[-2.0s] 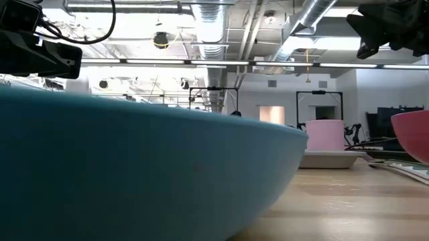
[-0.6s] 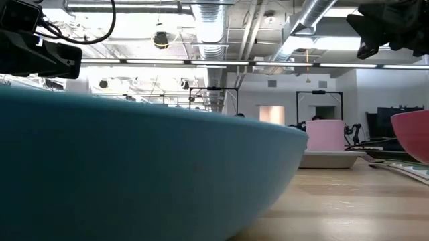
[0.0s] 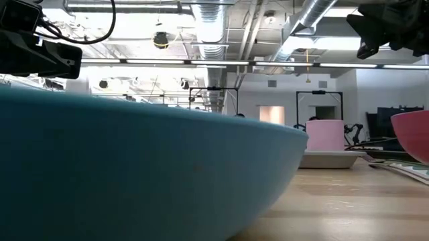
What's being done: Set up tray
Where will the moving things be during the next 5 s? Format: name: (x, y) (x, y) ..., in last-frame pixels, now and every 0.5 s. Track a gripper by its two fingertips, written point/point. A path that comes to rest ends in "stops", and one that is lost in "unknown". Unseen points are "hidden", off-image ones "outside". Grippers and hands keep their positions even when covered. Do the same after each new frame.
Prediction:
robot's left gripper: (66, 70)/(56, 69) (66, 70)/(56, 69) (66, 70)/(56, 69) (66, 70)/(56, 69) (89, 73)/(84, 72) stops
robot's right gripper: (358, 10)/(348, 18) (358, 9)/(347, 18) (356, 7)/(346, 23) (348, 15)/(340, 30) (345, 18)/(338, 32) (329, 46)/(329, 56) (325, 29)/(323, 39) (320, 33)/(318, 42) (320, 33)/(318, 43) outside/(318, 10) (277, 28)/(282, 34)

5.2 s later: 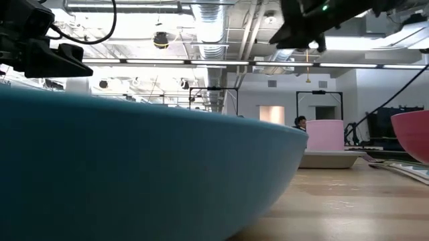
robot's left gripper: (91, 73)/(86, 73) (91, 73)/(86, 73) (104, 70)/(101, 73) (104, 15)/(103, 18) outside outside outside outside outside outside outside
robot's right gripper: (269, 45)/(275, 49) (255, 67)/(260, 70) (244, 56)/(247, 61) (245, 40)/(247, 45) (247, 34)/(247, 40) (246, 33)/(248, 40) (243, 10)/(243, 18) (281, 50)/(281, 59) (314, 71)/(315, 79) (316, 97)/(319, 100) (317, 109)/(322, 108)

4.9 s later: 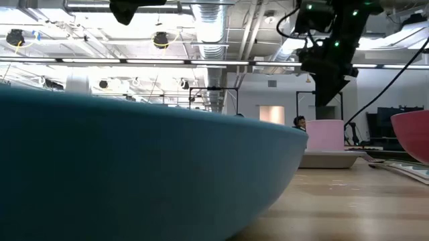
pink cup: (325, 139) (325, 139) (325, 139) (328, 136) (318, 126) (297, 133) (287, 136) stops
robot's left gripper: outside outside (165, 1)/outside (165, 1)/outside (165, 2)/outside (164, 4)/outside (162, 10)/(160, 3) (162, 10)/(160, 3) (101, 39)/(96, 29) (44, 98)/(39, 90) (14, 156)/(9, 150)
robot's right gripper: (317, 107)/(321, 107) (313, 110)/(318, 110) (315, 128)/(319, 127) (320, 134)/(321, 134) (299, 115)/(299, 115) (279, 118)/(279, 118) (278, 132)/(279, 132) (274, 115)/(276, 115) (272, 66)/(274, 69) (291, 67)/(292, 69) (284, 55)/(284, 57)

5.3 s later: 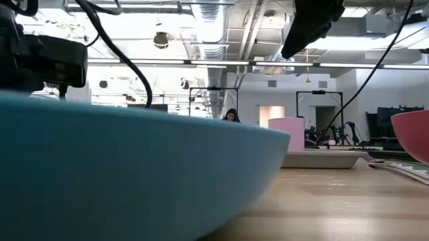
blue plate: (115, 168) (113, 131) (174, 120) (228, 128) (228, 137) (202, 139) (177, 140) (171, 144) stops
robot's left gripper: (20, 165)/(15, 161) (56, 128)/(55, 128) (164, 85)/(164, 85) (192, 109)/(192, 109) (193, 133)/(193, 133) (160, 134)/(160, 134) (144, 134)/(147, 136) (145, 134)/(150, 135) (183, 123)/(186, 122) (260, 36)/(258, 32) (286, 6)/outside
robot's right gripper: (284, 55)/(284, 58) (284, 55)/(285, 58) (292, 45)/(293, 49) (317, 3)/(315, 10) outside/(320, 3) outside/(320, 3) outside/(320, 6) outside/(319, 6) outside/(319, 6) (332, 6)/(331, 13) outside/(381, 2)

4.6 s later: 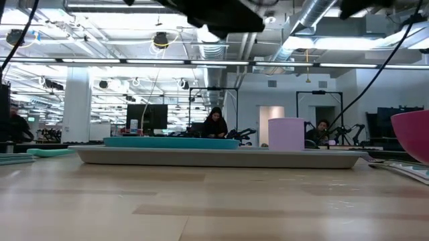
dark pink bowl: (417, 136) (417, 136) (417, 136) (417, 136) (417, 136) (417, 136) (413, 141) (348, 89) (264, 58) (197, 68) (174, 100)
robot's left gripper: (263, 26)/(261, 22) (298, 13)/(302, 5) (414, 60)/(422, 64) outside (427, 91)/outside outside outside (421, 113)/(421, 113) (237, 44)/(237, 44) (187, 63)/(187, 63) (175, 84)/(175, 84)
robot's right gripper: (345, 12)/(344, 18) outside outside outside outside outside outside outside outside outside outside

